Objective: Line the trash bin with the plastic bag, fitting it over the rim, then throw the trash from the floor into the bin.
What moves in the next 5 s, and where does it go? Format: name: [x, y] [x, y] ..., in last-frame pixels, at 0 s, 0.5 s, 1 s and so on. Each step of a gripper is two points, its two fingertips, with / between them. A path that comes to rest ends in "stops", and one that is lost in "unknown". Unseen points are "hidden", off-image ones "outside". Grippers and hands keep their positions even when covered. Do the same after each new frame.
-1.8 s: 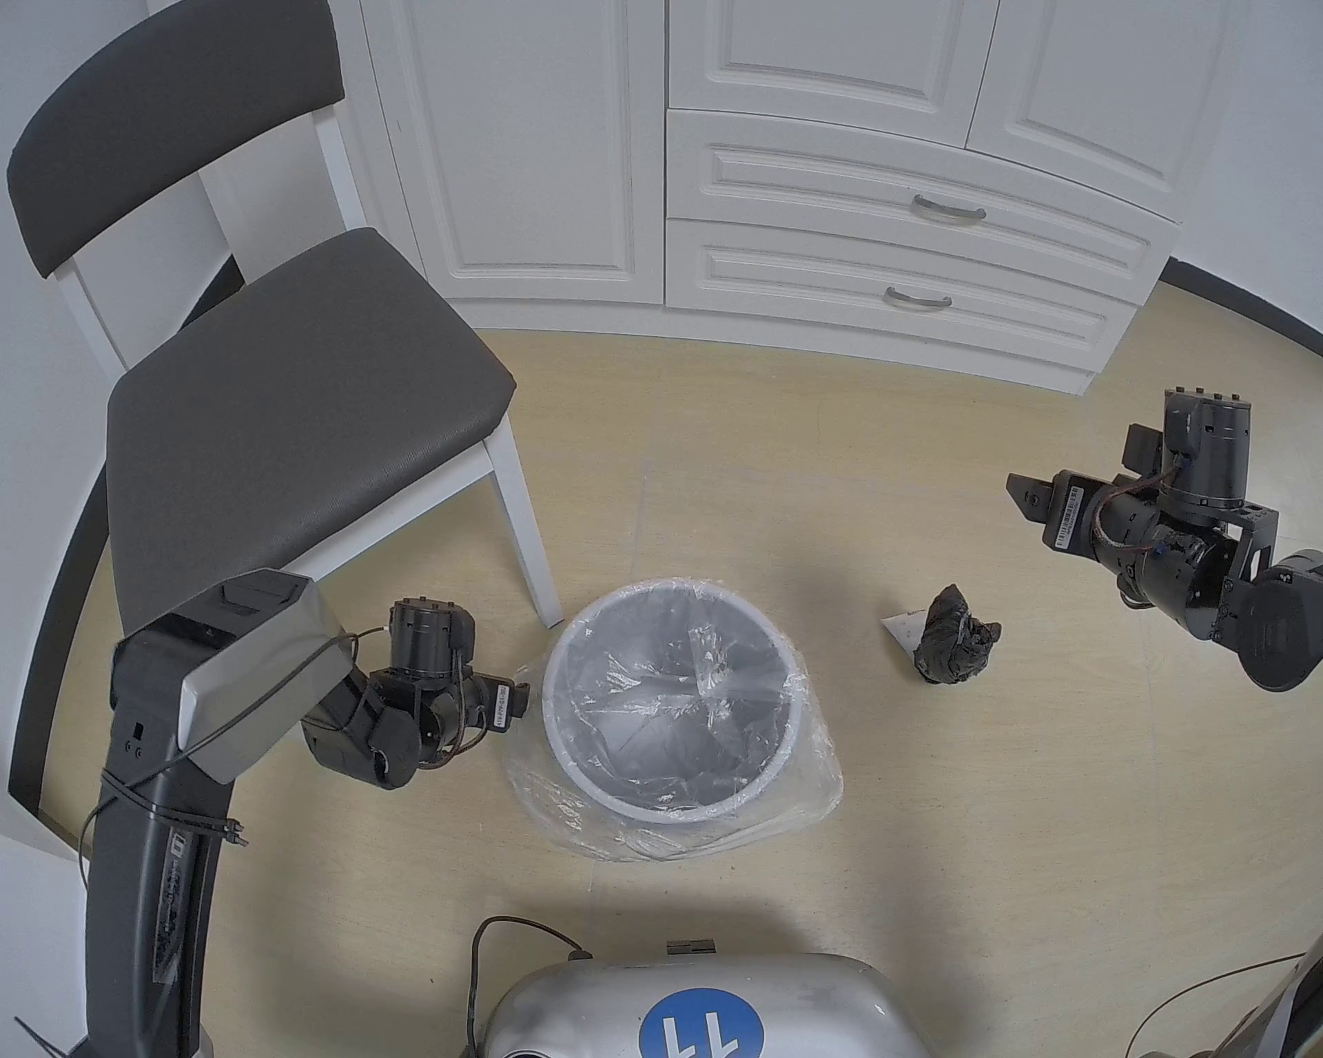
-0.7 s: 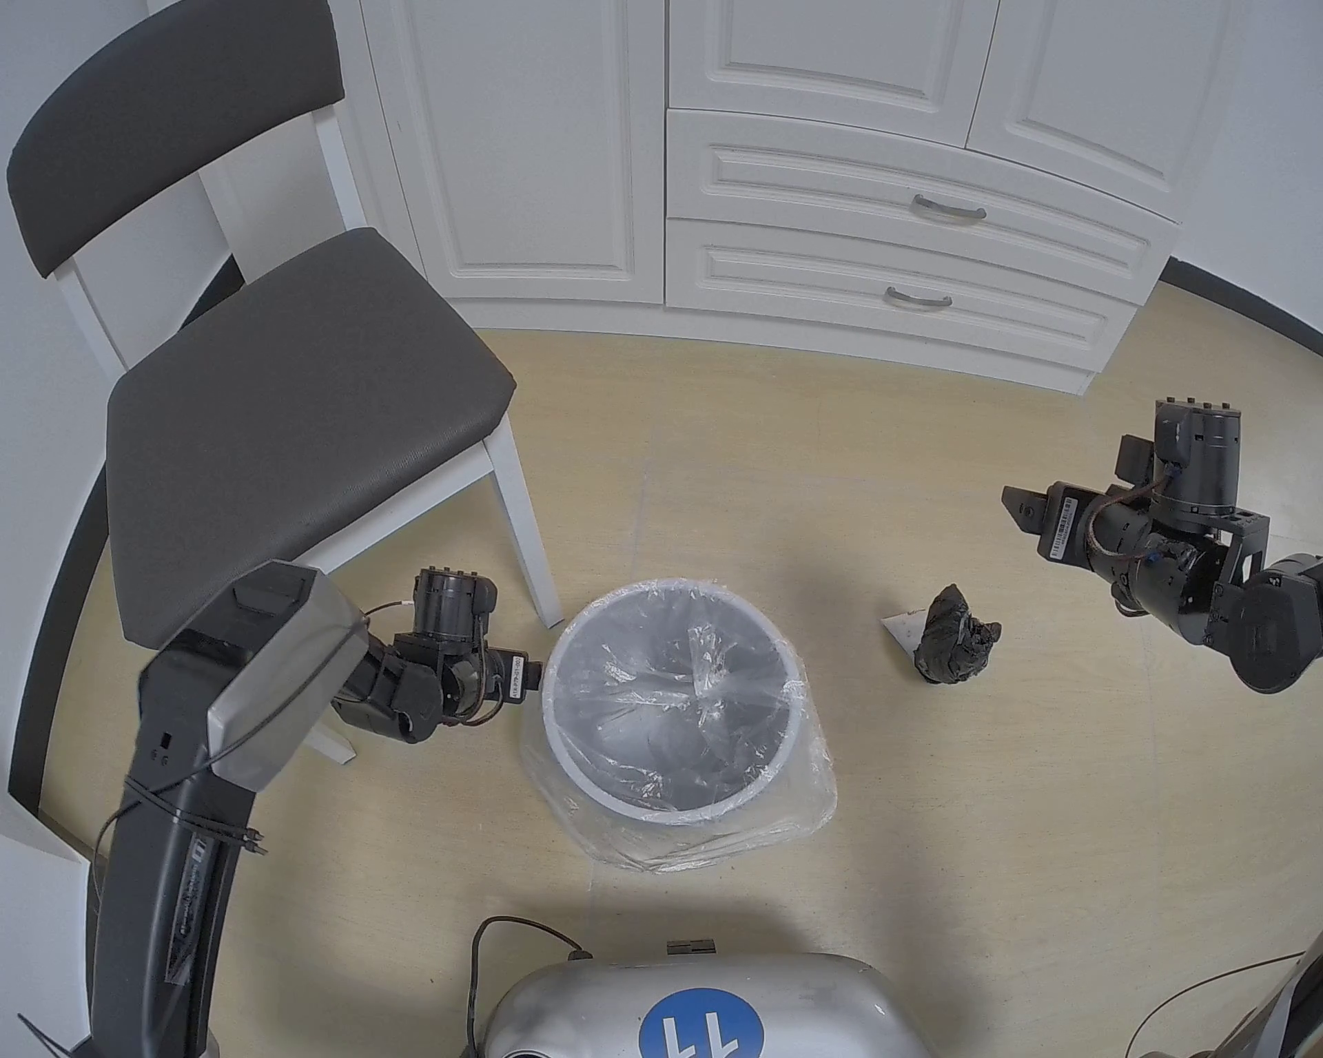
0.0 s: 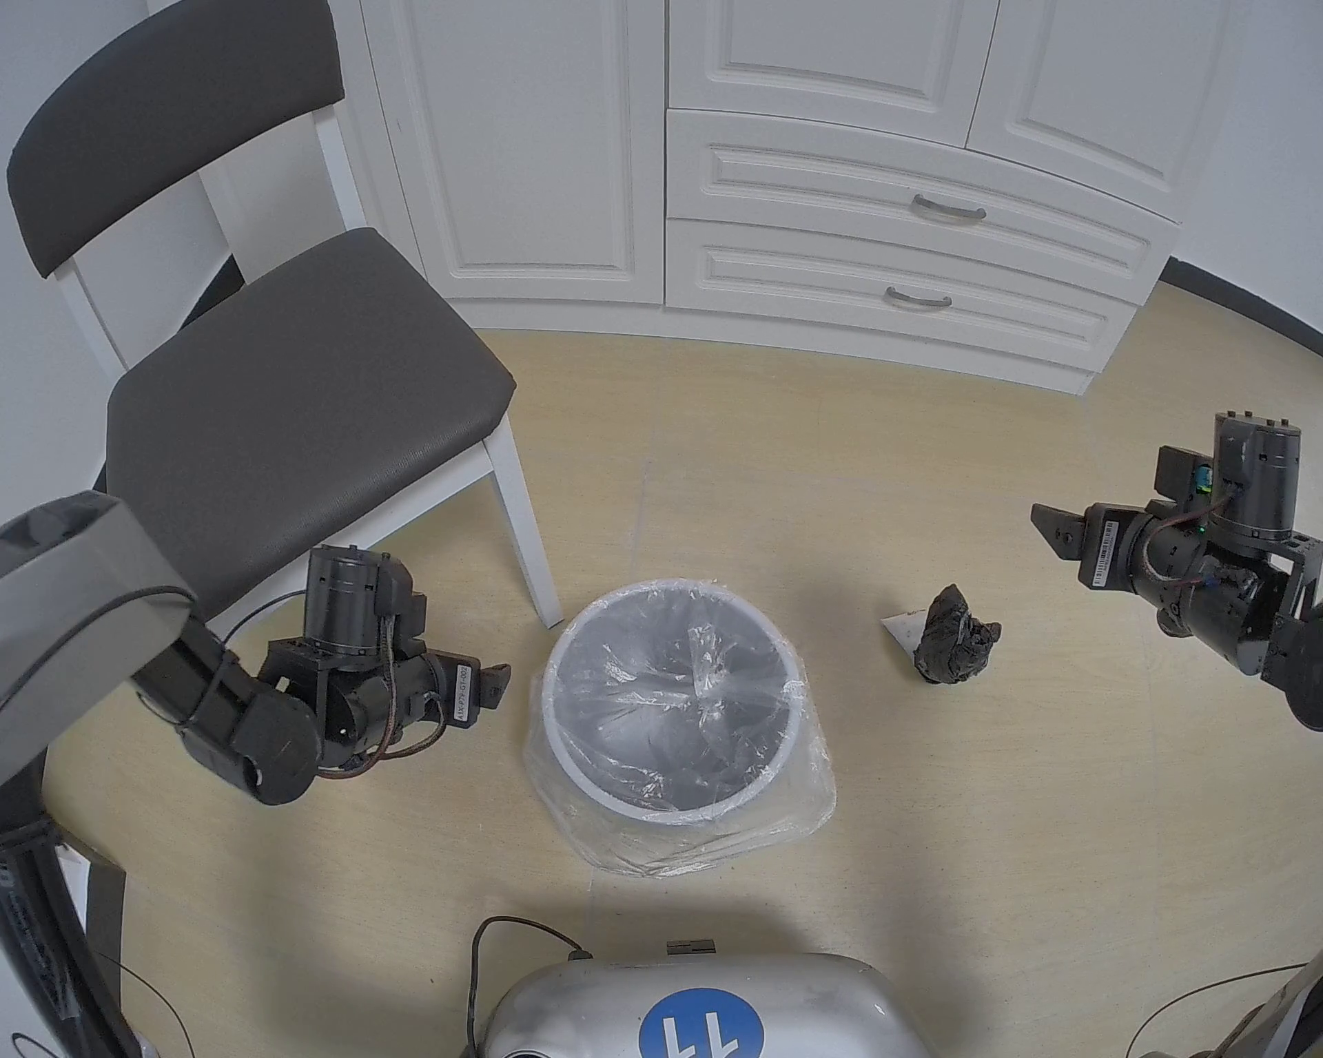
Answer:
robot's left gripper: [402, 652]/[500, 672] [378, 641]/[497, 676] [225, 555]/[346, 574] [120, 533]/[228, 523] [145, 560]/[257, 549] [148, 566]/[261, 556] [152, 567]/[267, 559] [155, 572]/[269, 566] [156, 576]/[270, 570] stops
robot's right gripper: [1041, 511]/[1134, 520] [1101, 517]/[1189, 513] [1147, 553]/[1233, 535] [1129, 485]/[1206, 491] [1063, 547]/[1132, 562] [1001, 607]/[1069, 612] [948, 605]/[1012, 621] [933, 599]/[994, 617] [928, 613]/[988, 629] stops

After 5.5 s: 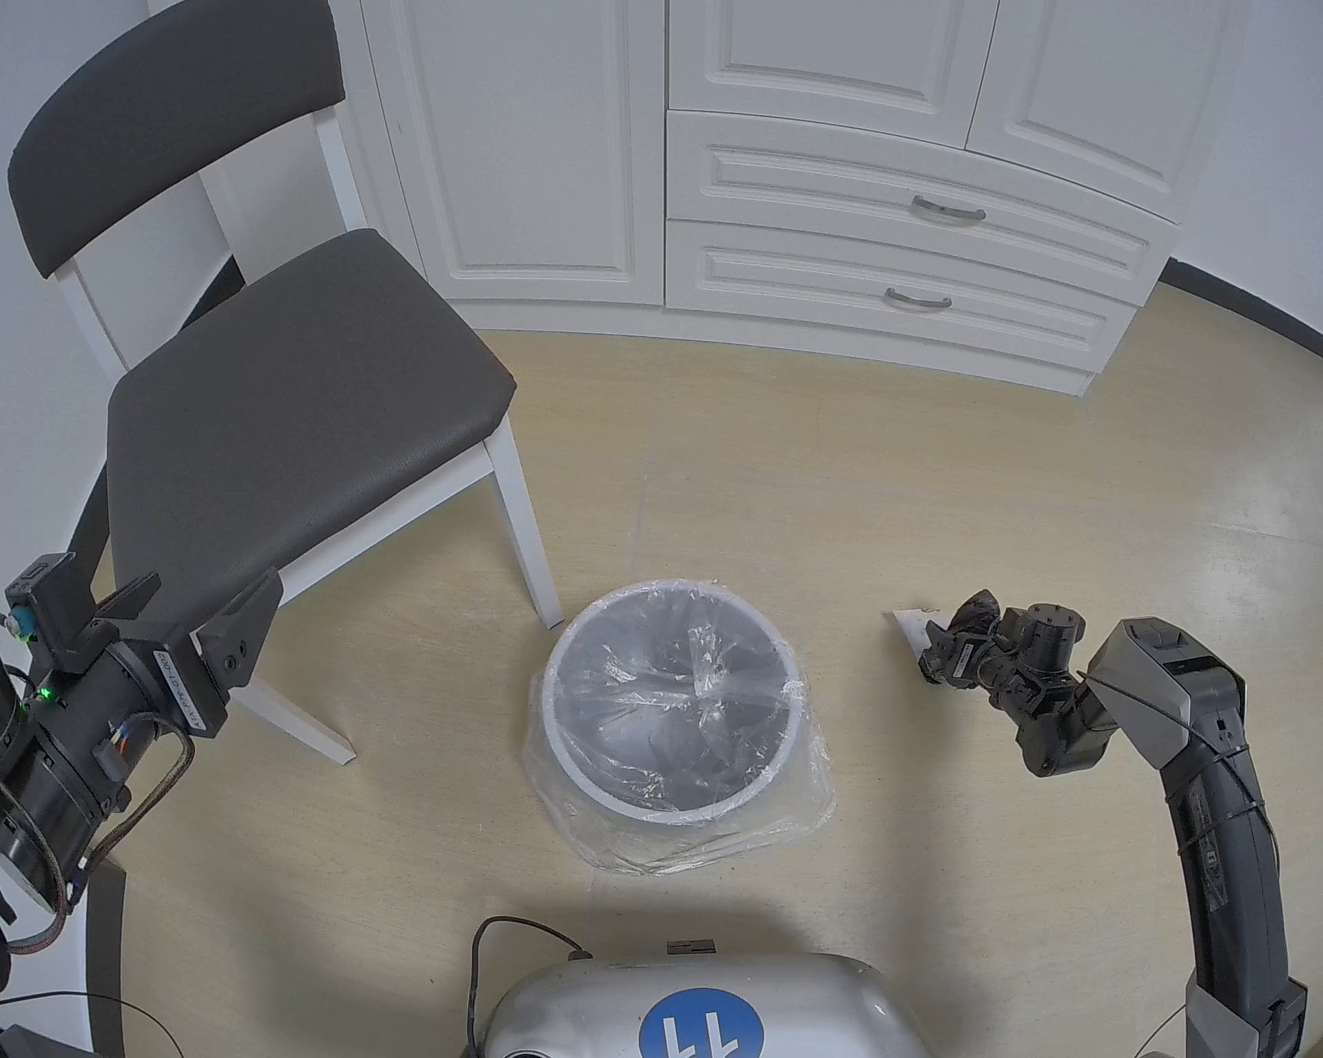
crumpled black plastic bag: [963, 643] [970, 652] [976, 662] [1004, 641] [1050, 596] [1083, 548] [1057, 479] [984, 411] [843, 490] [790, 603] [729, 664]
white printed wrapper: [924, 632] [940, 630] [953, 631] [975, 610] [1012, 565] [1035, 519] [997, 466] [914, 422] [767, 515] [724, 630] [673, 691]
robot's left gripper: [156, 582]/[272, 579] [157, 585]/[272, 582] [157, 585]/[272, 582] [157, 584]/[273, 582] [155, 583]/[272, 587] [148, 576]/[267, 588] [95, 529]/[212, 550] [45, 512]/[156, 530] [19, 501]/[123, 524] [12, 501]/[113, 522] [11, 501]/[112, 521]
robot's right gripper: [934, 625]/[994, 634] [940, 649]/[1000, 658] [969, 656]/[975, 657] [982, 672]/[988, 672] [1044, 630]/[1051, 627] [1086, 549]/[1094, 543] [1044, 490]/[1050, 480] [970, 409]/[971, 398] [832, 526]/[828, 516] [791, 642]/[786, 634] [716, 680]/[711, 672]

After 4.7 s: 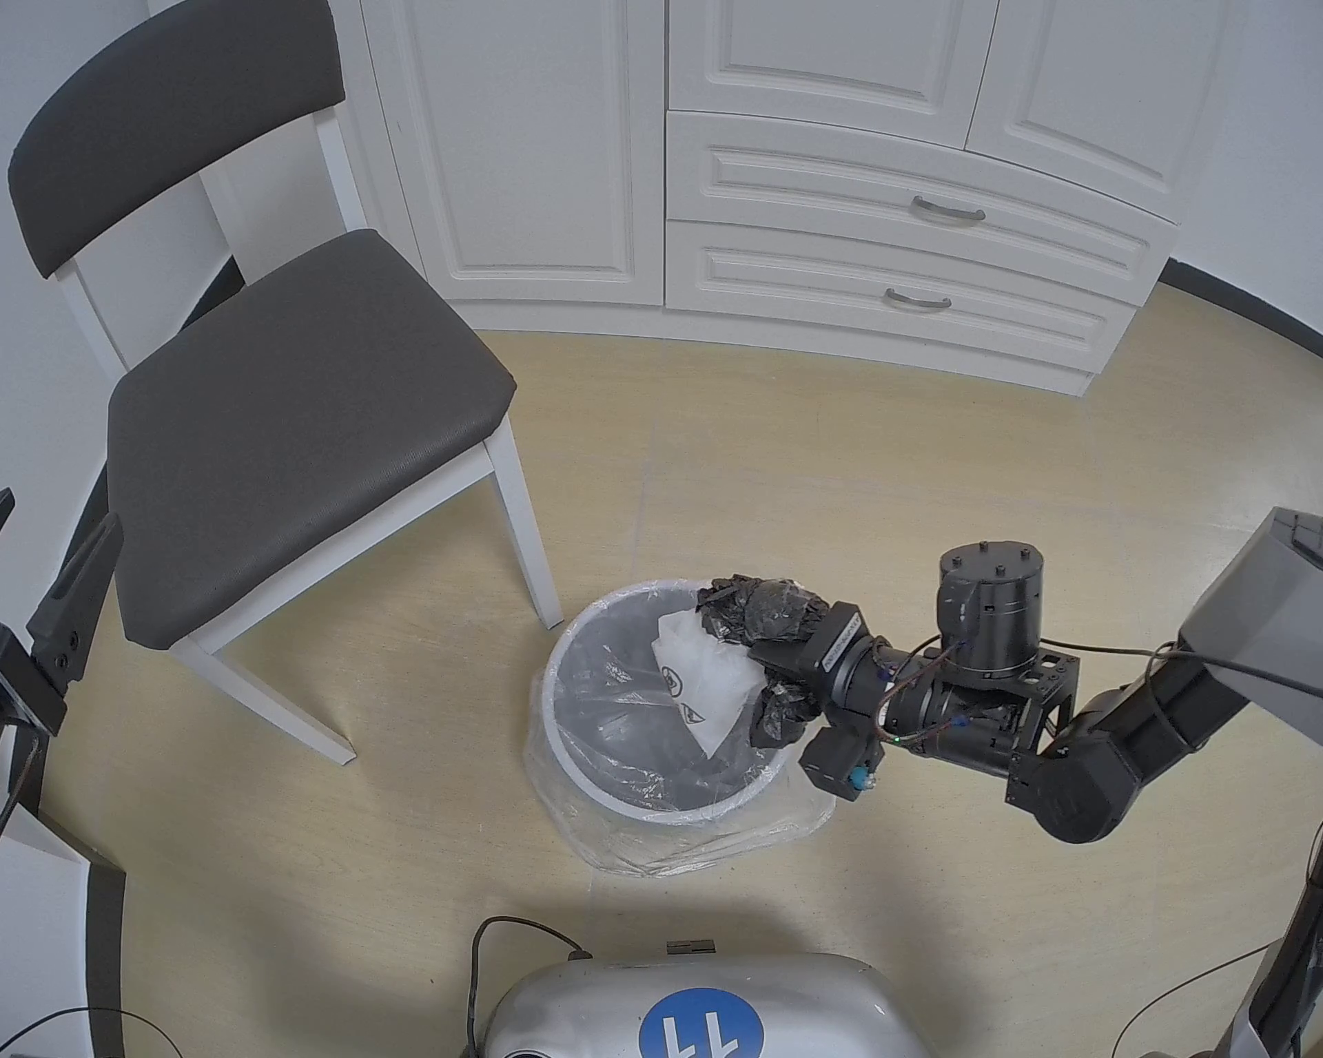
crumpled black plastic bag: [769, 649] [702, 675] [707, 680] [718, 674] [710, 684] [715, 696] [688, 677] [688, 681] [682, 688] [670, 693] [665, 689]
white printed wrapper: [707, 676] [650, 702] [660, 703] [672, 694] [669, 707] [683, 719] [664, 698] [664, 705] [671, 728] [680, 755] [675, 753]
robot's right gripper: [761, 660]/[756, 652] [696, 689]/[691, 681] [699, 697]/[694, 690] [737, 671]/[733, 664] [709, 699]/[704, 692] [722, 698]/[716, 691] [700, 693]/[693, 686] [704, 703]/[696, 696] [722, 718]/[679, 680] [738, 734]/[660, 665] [730, 705]/[660, 620]

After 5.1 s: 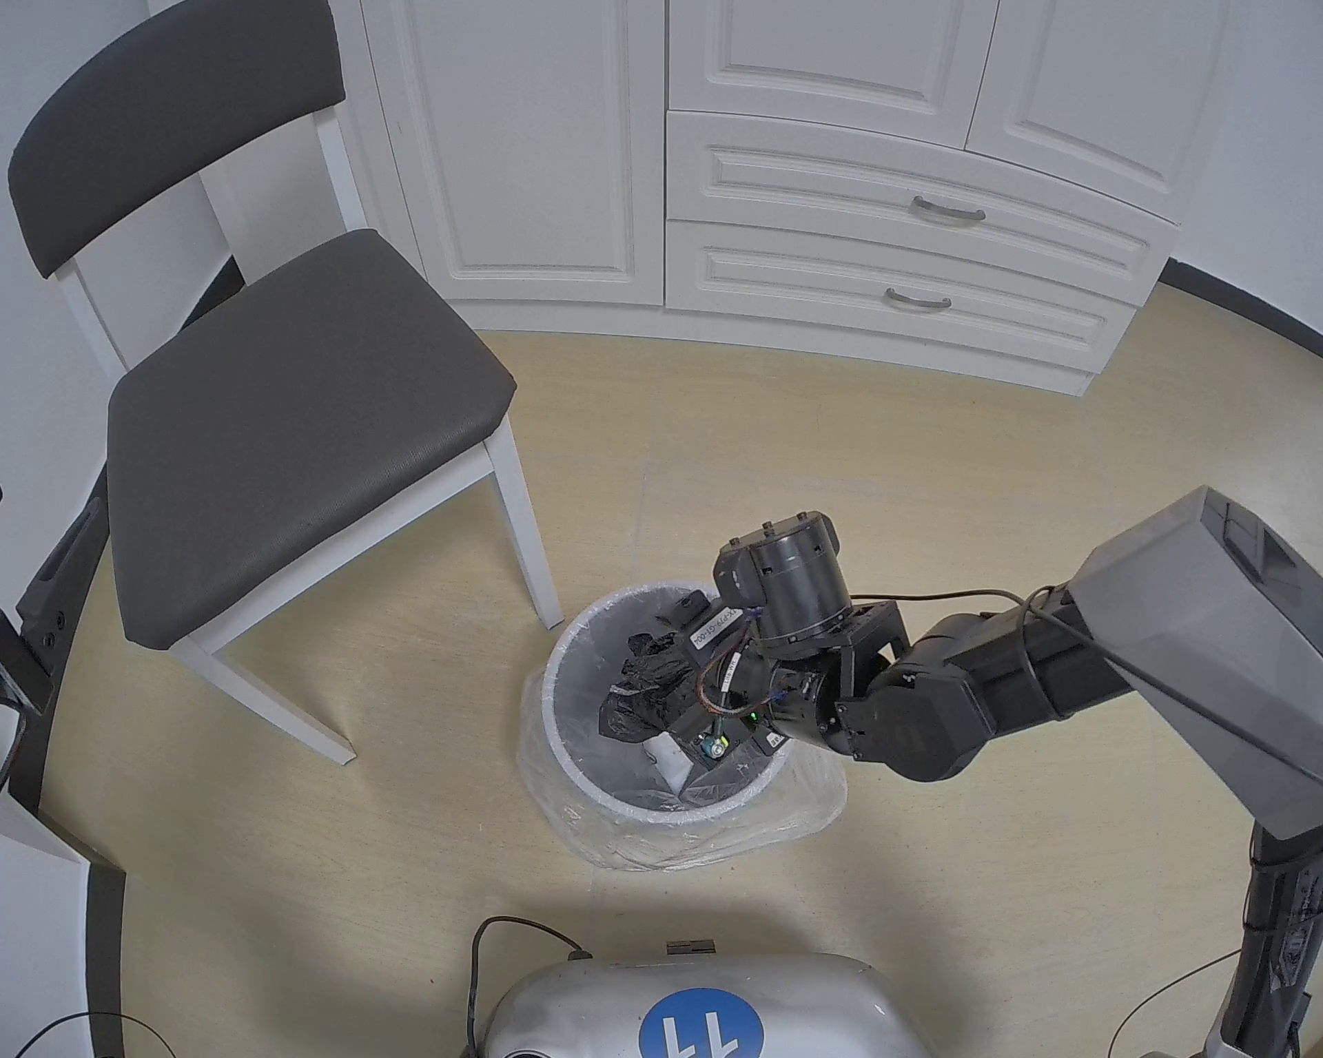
robot's left gripper: outside/[96, 509] [4, 500]/[103, 519] [14, 512]/[115, 534] [55, 545]/[162, 577] [72, 556]/[180, 588] [73, 575]/[173, 587] [17, 516]/[103, 498] outside outside outside outside
robot's right gripper: [733, 706]/[666, 617] [768, 725]/[748, 606] [854, 754]/[907, 629] [934, 705]/[1029, 612] [999, 654]/[1098, 628] [1051, 575]/[1135, 600] [1072, 584]/[1158, 607] [1186, 534]/[1263, 562] [1279, 559]/outside outside outside

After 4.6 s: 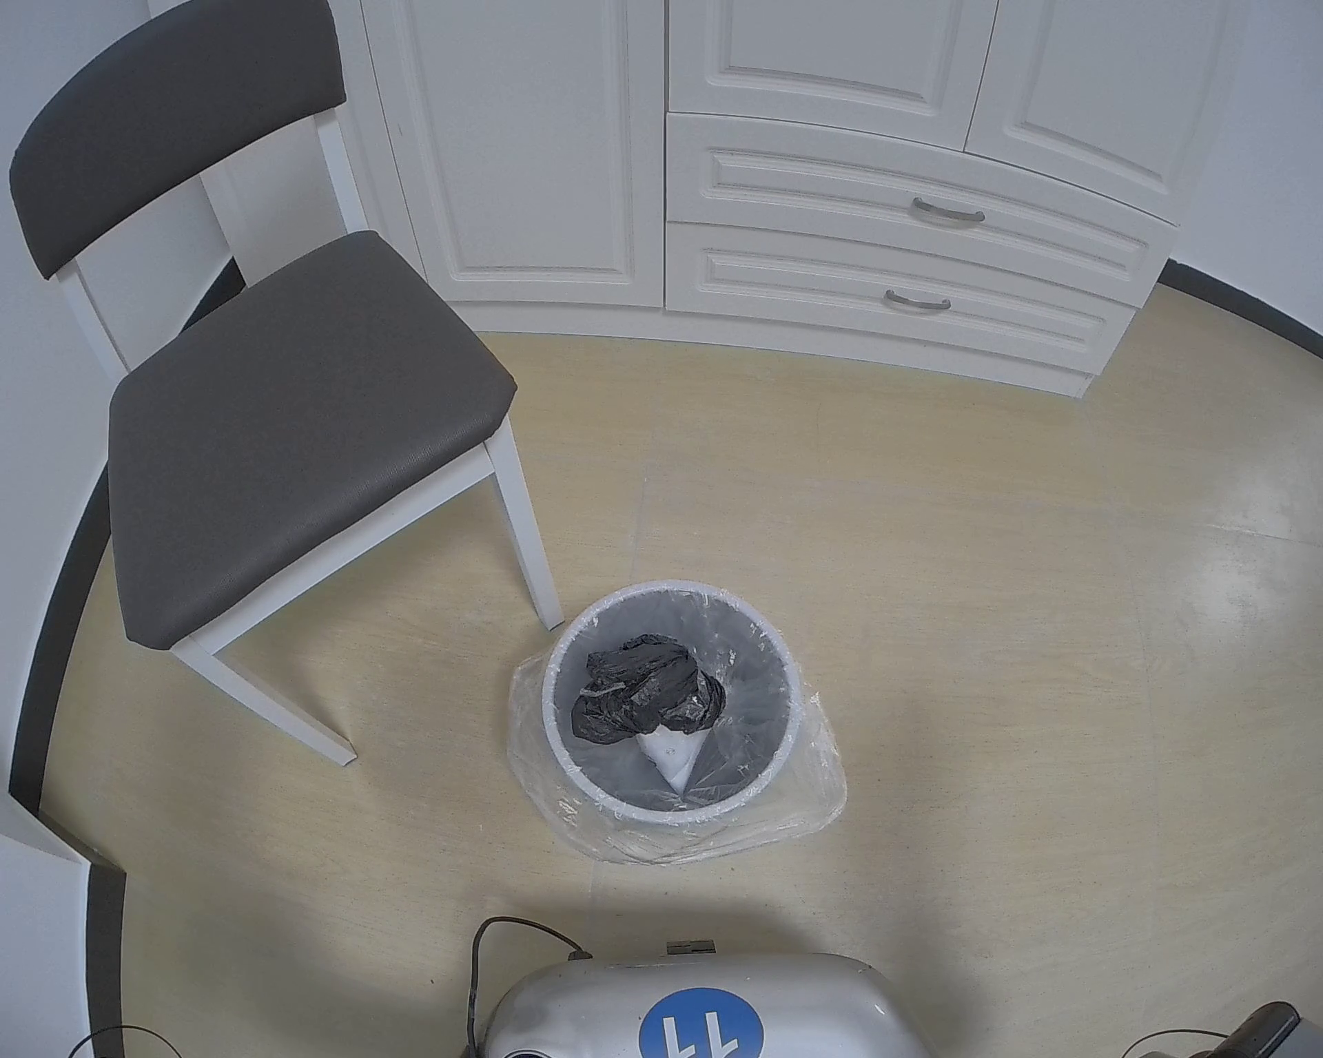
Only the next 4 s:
robot's left gripper: outside outside outside outside outside [41, 878]/[127, 914] [56, 887]/[145, 929] stops
robot's right gripper: outside outside outside outside outside outside [1304, 827]/outside [1260, 870]/outside [1231, 901]/[1300, 855]

